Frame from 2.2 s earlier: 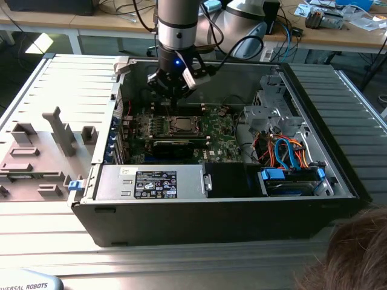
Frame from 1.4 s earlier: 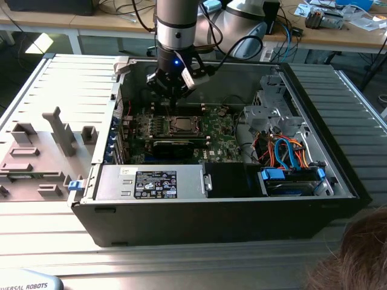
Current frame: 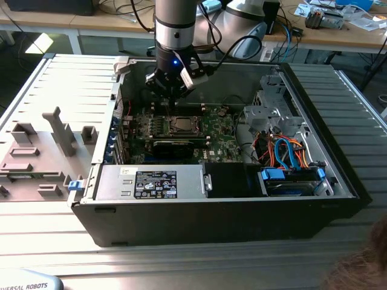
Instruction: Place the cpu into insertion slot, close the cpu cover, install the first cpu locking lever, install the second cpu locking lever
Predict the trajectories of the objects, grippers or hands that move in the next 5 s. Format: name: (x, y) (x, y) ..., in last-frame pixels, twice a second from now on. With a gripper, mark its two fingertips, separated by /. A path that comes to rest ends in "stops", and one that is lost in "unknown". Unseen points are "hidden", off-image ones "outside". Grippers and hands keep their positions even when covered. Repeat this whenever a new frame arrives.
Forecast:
gripper: (172, 109)/(172, 109) (172, 109)/(172, 109) (170, 109)/(170, 109) (169, 109)/(169, 109) (169, 109)/(168, 109) (168, 109)/(168, 109) (168, 109)/(167, 109) (167, 109)/(167, 109) (164, 109)/(164, 109) (160, 108)/(160, 108) (158, 106)/(158, 106)

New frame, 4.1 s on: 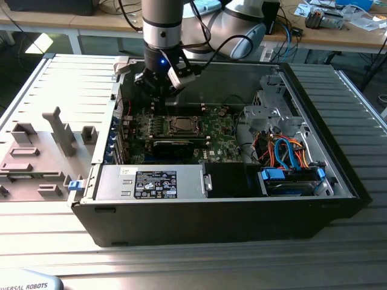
metal cpu locking lever: (167, 109) (167, 109) (167, 109) (167, 109) (167, 109) (168, 109) (169, 108) (170, 108) (170, 108) (173, 109) (177, 110)
gripper: (163, 109)/(163, 109) (160, 108)/(160, 108) (158, 106)/(158, 106) (158, 104)/(158, 104) (160, 103)/(159, 103) (165, 103)/(165, 103) (167, 103)/(167, 103) stops

